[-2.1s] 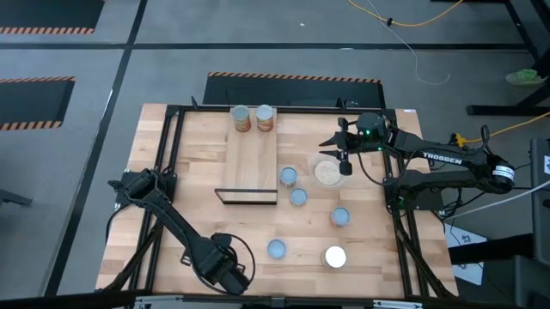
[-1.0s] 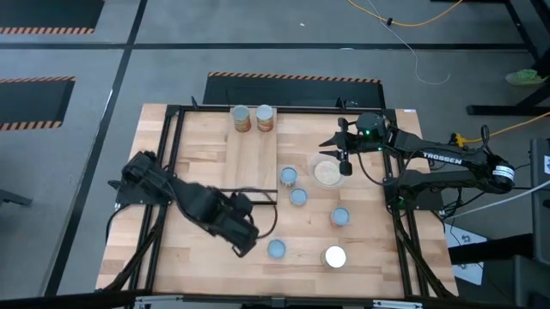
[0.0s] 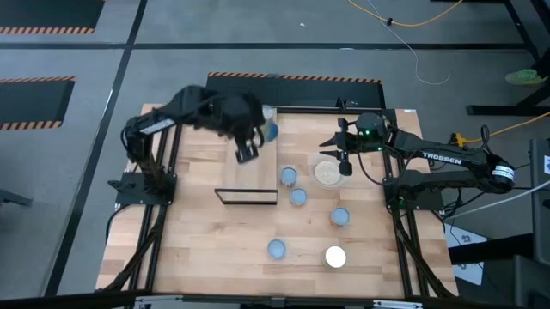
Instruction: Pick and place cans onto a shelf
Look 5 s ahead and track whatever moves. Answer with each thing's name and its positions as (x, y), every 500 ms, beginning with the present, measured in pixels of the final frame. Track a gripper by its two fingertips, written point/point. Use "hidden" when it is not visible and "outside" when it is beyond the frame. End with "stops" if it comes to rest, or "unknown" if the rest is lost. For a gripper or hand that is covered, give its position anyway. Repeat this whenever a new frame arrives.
blue-labelled can: (267, 130) (247, 123) hidden hidden hidden hidden (238, 140) stops
robot's left gripper: (255, 133)/(255, 133) (237, 130)/(237, 130) (236, 140)/(236, 140) (236, 144)/(236, 144) (239, 143)/(239, 143) (239, 142)/(239, 144) (238, 139)/(238, 143) (235, 142)/(235, 146) (241, 176)/(240, 181) (240, 194)/(240, 199) (242, 188)/(242, 193)
robot's right gripper: (320, 152)/(320, 146) (320, 153)/(320, 146) (320, 153)/(320, 146) (320, 153)/(320, 146) (320, 153)/(320, 146) (320, 153)/(320, 146) (318, 155)/(317, 149) (323, 174)/(319, 168) (339, 230)/(334, 224) (357, 256)/(352, 251) (345, 267)/(340, 261)

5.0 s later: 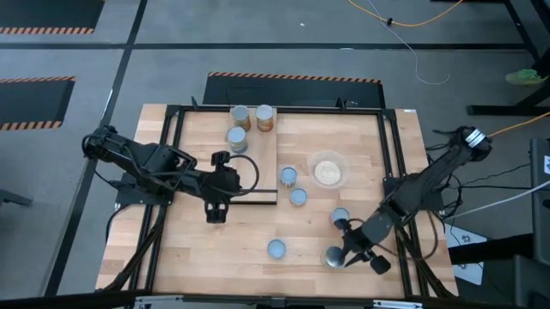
green-labelled can with shiny lid: (333, 257) (333, 257) (333, 258) (330, 258) (323, 254) (312, 241) (297, 199) (282, 154) (268, 140) stops
robot's right gripper: (345, 267)/(340, 261) (345, 271)/(340, 265) (345, 271)/(341, 265) (341, 267)/(340, 266) (334, 266)/(334, 265) (318, 254)/(318, 253) (305, 213)/(305, 213) (287, 158)/(287, 158) (269, 143)/(269, 143) stops

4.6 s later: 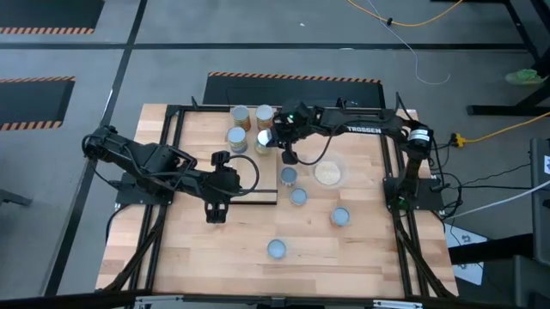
robot's left gripper: (242, 188)/(242, 193) (242, 188)/(242, 193) (242, 188)/(242, 193) (242, 188)/(242, 193) (242, 188)/(242, 193) (242, 188)/(242, 193) (242, 188)/(242, 193) (242, 188)/(242, 193) (243, 182)/(242, 187) (216, 155)/(216, 160) (222, 168)/(222, 172)
robot's right gripper: (267, 146)/(267, 146) (267, 145)/(267, 144) (267, 145)/(267, 145) (267, 145)/(267, 145) (268, 147)/(268, 146) (268, 147)/(268, 146) (268, 147)/(268, 146) (268, 148)/(268, 146) (265, 145)/(265, 140) (265, 136)/(264, 130) (275, 145)/(272, 139)

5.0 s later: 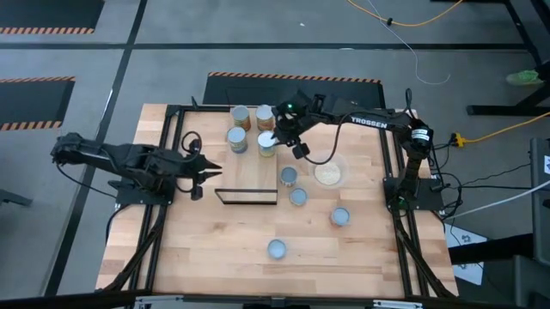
robot's right gripper: (275, 145)/(272, 139) (274, 147)/(271, 142) (273, 146)/(273, 144) (265, 142)/(265, 142) (260, 139)/(260, 139) (262, 142)/(262, 142) (262, 142)/(262, 141) (262, 142)/(262, 142) (262, 143)/(262, 141) (261, 142)/(262, 141) (264, 135)/(265, 133)

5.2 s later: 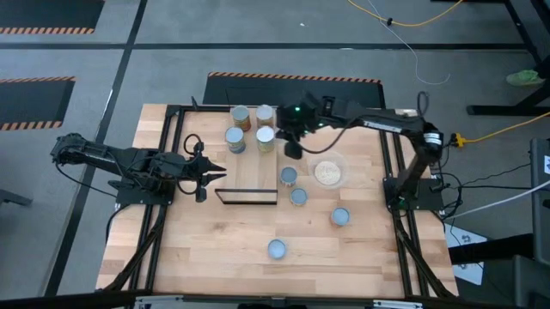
small white-labelled can: (288, 177) (288, 177) (288, 177) (288, 177) (288, 177) (288, 177) (288, 177) (289, 176) (289, 172) (283, 160) (254, 149)
robot's left gripper: (227, 170)/(227, 174) (227, 170)/(227, 174) (227, 170)/(227, 174) (227, 170)/(227, 174) (227, 170)/(227, 174) (227, 170)/(227, 174) (227, 170)/(227, 174) (227, 170)/(227, 174) (225, 163)/(225, 166) (208, 155)/(209, 159) (214, 165)/(214, 168)
robot's right gripper: (276, 139)/(276, 137) (293, 166)/(293, 164) (296, 178)/(295, 176) (293, 181)/(292, 180) (291, 181)/(289, 176) (297, 179)/(294, 173) (298, 182)/(294, 176) (296, 181)/(295, 178) (294, 178)/(294, 178) (286, 167)/(286, 166) (260, 155)/(260, 154)

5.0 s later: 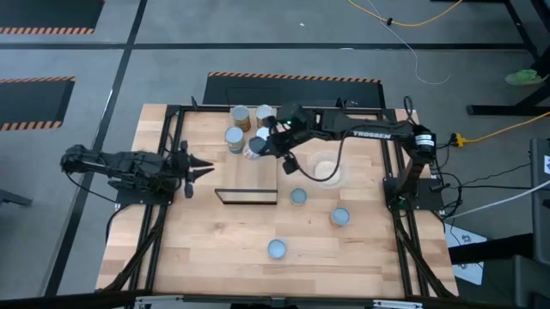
small white-labelled can: (254, 149) (249, 155) (243, 161) stops
robot's right gripper: (260, 155)/(260, 154) (248, 161)/(247, 160) (247, 167)/(246, 166) (247, 169)/(247, 168) (248, 170)/(246, 167) (247, 170)/(246, 167) (255, 166)/(253, 163) (258, 169)/(256, 166) (254, 167)/(253, 164) (266, 169)/(264, 166) (305, 207)/(303, 205)

